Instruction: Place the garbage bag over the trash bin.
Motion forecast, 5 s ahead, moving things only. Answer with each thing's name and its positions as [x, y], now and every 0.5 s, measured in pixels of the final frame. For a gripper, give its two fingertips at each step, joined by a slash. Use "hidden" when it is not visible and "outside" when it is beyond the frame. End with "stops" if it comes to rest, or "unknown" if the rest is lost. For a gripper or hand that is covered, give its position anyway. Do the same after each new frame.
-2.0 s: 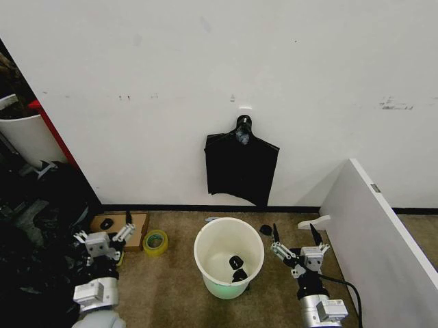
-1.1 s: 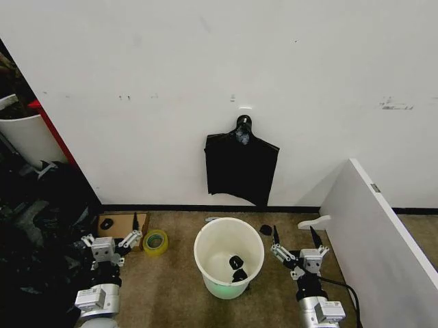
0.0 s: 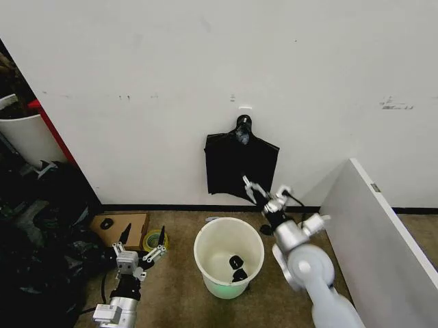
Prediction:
black garbage bag: [242, 167] [242, 167] [242, 167] [242, 167] [242, 167] [245, 169] [248, 173] [246, 181] [250, 185] [249, 188] [250, 192]
robot's right gripper: [253, 176]/[242, 167] [246, 152]/[237, 141] [247, 144]/[238, 131] [241, 138]/[236, 132] [241, 139]/[241, 139] [240, 164]/[240, 164] [240, 190]/[240, 190] [243, 216]/[243, 216] [239, 232]/[239, 232] [236, 244]/[236, 244] [236, 250]/[236, 250]

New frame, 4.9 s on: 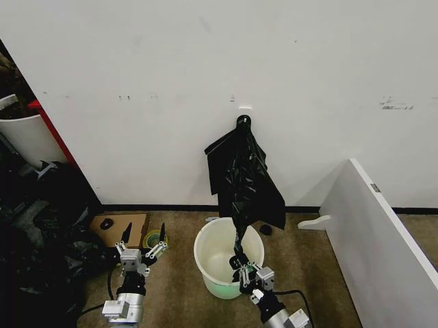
black garbage bag: [250, 191] [251, 193] [248, 190] [245, 188] [239, 184] [242, 185] [240, 186] [242, 186] [241, 186] [239, 186] [237, 181]
robot's left gripper: [132, 224]/[163, 224] [133, 224]/[163, 224] [137, 219]/[168, 220] [169, 179]/[197, 191] [198, 156]/[220, 174] [209, 163]/[228, 180] [219, 164]/[236, 181] [221, 172]/[233, 185] [223, 178]/[225, 181] [222, 172]/[223, 172] [221, 174]/[221, 174]
robot's right gripper: [236, 249]/[236, 250] [233, 256]/[233, 256] [233, 240]/[233, 240] [232, 230]/[232, 230] [229, 226]/[229, 226] [230, 224]/[230, 224] [231, 222]/[230, 222] [230, 221]/[230, 221] [229, 221]/[229, 221] [232, 221]/[228, 223] [259, 207]/[239, 213]

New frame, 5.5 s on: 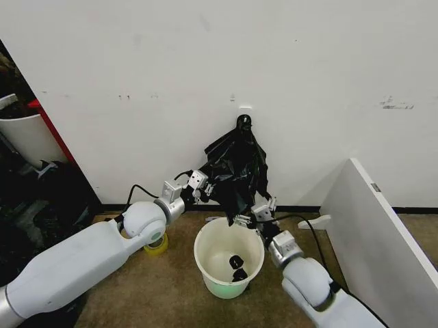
black garbage bag: [235, 177] [234, 176] [233, 176] [230, 179] [227, 182] [231, 194] [234, 211] [231, 218] [231, 226] [232, 234] [231, 240]
robot's left gripper: [218, 178]/[219, 178] [217, 179]/[217, 179] [218, 180]/[218, 180] [212, 179]/[212, 179] [191, 181]/[191, 181] [202, 173]/[203, 174] [207, 178]/[207, 178] [206, 183]/[206, 183] [212, 197]/[212, 197] [208, 214]/[208, 214] [199, 225]/[199, 225]
robot's right gripper: [257, 189]/[232, 202] [240, 193]/[226, 203] [239, 198]/[234, 201] [236, 194]/[236, 194] [246, 190]/[246, 190] [260, 183]/[260, 183] [258, 184]/[258, 184] [249, 194]/[249, 194] [255, 207]/[255, 207] [256, 223]/[256, 223] [258, 248]/[258, 248]

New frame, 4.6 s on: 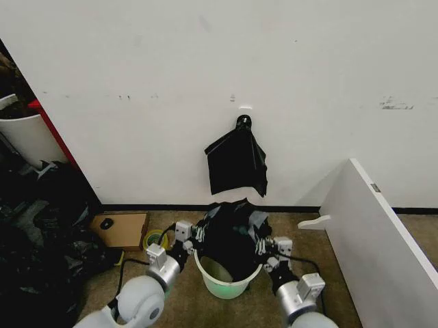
black garbage bag: [232, 236] [231, 240] [229, 242] [228, 249] [228, 264] [224, 268] [221, 268] [221, 269] [220, 269] [219, 269] [218, 265]
robot's left gripper: [207, 219]/[207, 219] [198, 228]/[198, 228] [192, 235]/[192, 235] [187, 249]/[187, 249] [185, 266]/[185, 266] [182, 274]/[182, 274] [178, 266]/[178, 266] [176, 265]/[176, 265] [174, 270]/[183, 273] [170, 279]/[194, 287] [171, 275]/[200, 282]
robot's right gripper: [256, 231]/[256, 231] [257, 250]/[257, 250] [259, 260]/[258, 260] [266, 269]/[266, 269] [268, 280]/[268, 280] [264, 283]/[264, 283] [264, 282]/[264, 282] [264, 283]/[264, 282] [269, 288]/[260, 289] [276, 288]/[251, 291] [271, 277]/[243, 284]

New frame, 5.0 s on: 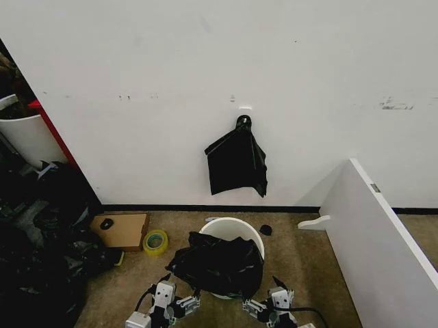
robot's left gripper: [172, 274]/[200, 282] [179, 273]/[207, 282] [202, 255]/[226, 273] [210, 252]/[233, 266] [219, 244]/[230, 249] [205, 245]/[224, 255] [182, 240]/[212, 243] [158, 251]/[189, 249] [156, 256]/[186, 254] [159, 256]/[189, 253] [160, 256]/[190, 253]
robot's right gripper: [271, 277]/[243, 284] [271, 272]/[245, 276] [263, 271]/[237, 279] [262, 268]/[236, 276] [262, 270]/[235, 279] [267, 262]/[240, 272] [291, 214]/[265, 219] [283, 200]/[265, 206] [264, 208]/[248, 218] [254, 217]/[240, 228] [248, 223]/[239, 230]

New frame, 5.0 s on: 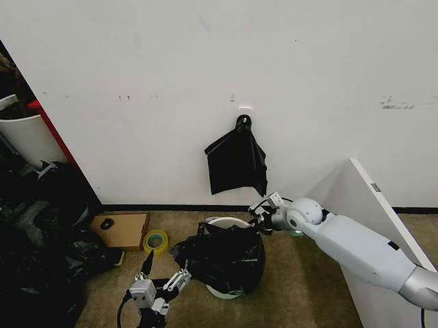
black garbage bag: [222, 258] [221, 257] [219, 252] [220, 240] [224, 239] [220, 241] [216, 243] [216, 245] [224, 247] stops
white trash bin: [229, 257] [228, 256] [226, 250] [227, 239] [232, 242] [230, 246] [228, 251] [229, 254] [232, 256] stops
robot's left gripper: [160, 256]/[190, 253] [161, 256]/[191, 253] [150, 249]/[179, 245] [143, 238]/[172, 234] [152, 235]/[181, 233] [159, 233]/[188, 234] [160, 234]/[189, 235] [161, 235]/[189, 235] [162, 237]/[191, 237] [168, 238]/[197, 243] [173, 226]/[199, 231]
robot's right gripper: [248, 222]/[239, 230] [244, 226]/[242, 228] [243, 221]/[242, 222] [249, 214]/[248, 214] [260, 223]/[259, 223] [262, 229]/[261, 229] [258, 240]/[257, 240] [257, 244]/[254, 243] [266, 244]/[251, 239] [283, 236]/[258, 231] [286, 228]/[260, 225]

